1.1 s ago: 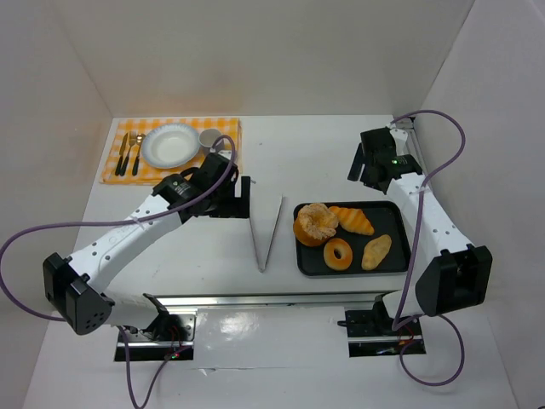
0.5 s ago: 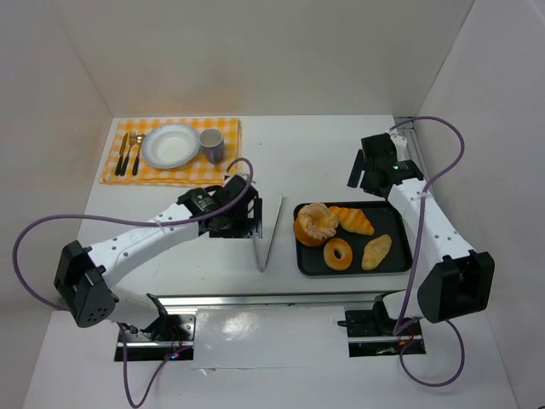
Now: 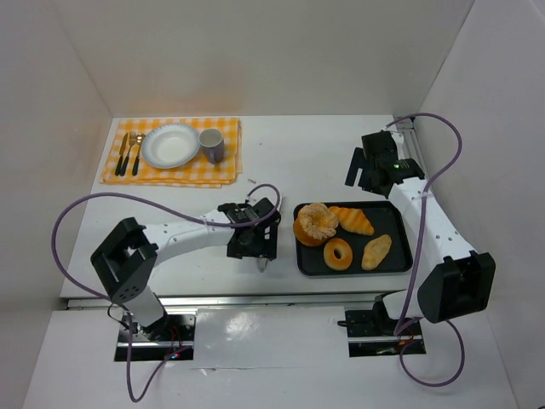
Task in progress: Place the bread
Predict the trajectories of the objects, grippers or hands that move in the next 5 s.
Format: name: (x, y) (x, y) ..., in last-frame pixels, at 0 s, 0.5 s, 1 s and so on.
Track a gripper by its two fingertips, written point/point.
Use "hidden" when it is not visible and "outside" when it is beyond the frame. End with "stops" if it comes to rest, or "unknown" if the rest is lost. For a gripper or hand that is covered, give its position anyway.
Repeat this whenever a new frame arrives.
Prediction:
round sugar-topped bread: (315, 224) (315, 224) (315, 224) (315, 224) (315, 224) (315, 224) (315, 224) (316, 224) (309, 201) (255, 146) (178, 115)
metal tongs: (264, 232) (264, 231) (261, 220) (256, 201) (266, 215) (272, 219) (276, 219) (279, 220) (271, 201) (219, 158) (151, 135)
robot's left gripper: (242, 257)/(270, 258) (248, 242)/(274, 241) (257, 234)/(270, 234) (252, 201)/(258, 202) (258, 217)/(271, 219) (262, 223)/(277, 223) (265, 224)/(281, 223) (269, 227)/(285, 226) (277, 215)/(285, 214) (216, 149)/(223, 145) (134, 131)/(139, 124)
robot's right gripper: (355, 182)/(385, 190) (353, 180)/(383, 187) (350, 181)/(379, 188) (350, 167)/(380, 173) (354, 152)/(385, 159) (356, 152)/(388, 160) stops

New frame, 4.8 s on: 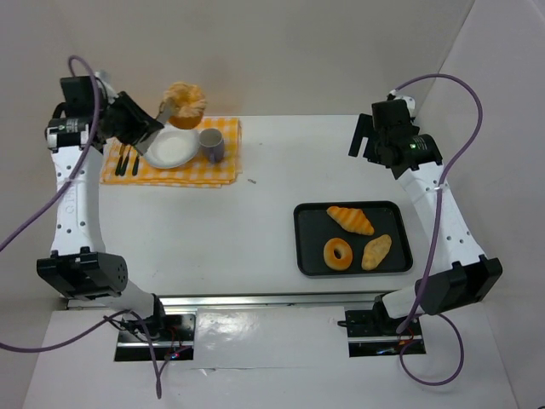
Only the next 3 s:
round sugar-topped bread: (184, 106) (171, 127) (171, 140) stops
metal tongs: (156, 129) (145, 142) (144, 150) (134, 129) (218, 174) (244, 214) (246, 227)
robot's left gripper: (157, 130)/(163, 124) (142, 140)/(146, 133) (146, 160)/(153, 147) (129, 141)/(139, 129) (220, 170)/(233, 169) (236, 218)/(254, 222) (237, 204)/(263, 212)
robot's right gripper: (359, 149)/(391, 157) (359, 152)/(391, 159) (358, 154)/(390, 161) (357, 155)/(389, 162) (353, 156)/(385, 163) (353, 164)/(384, 170) (352, 166)/(383, 174)

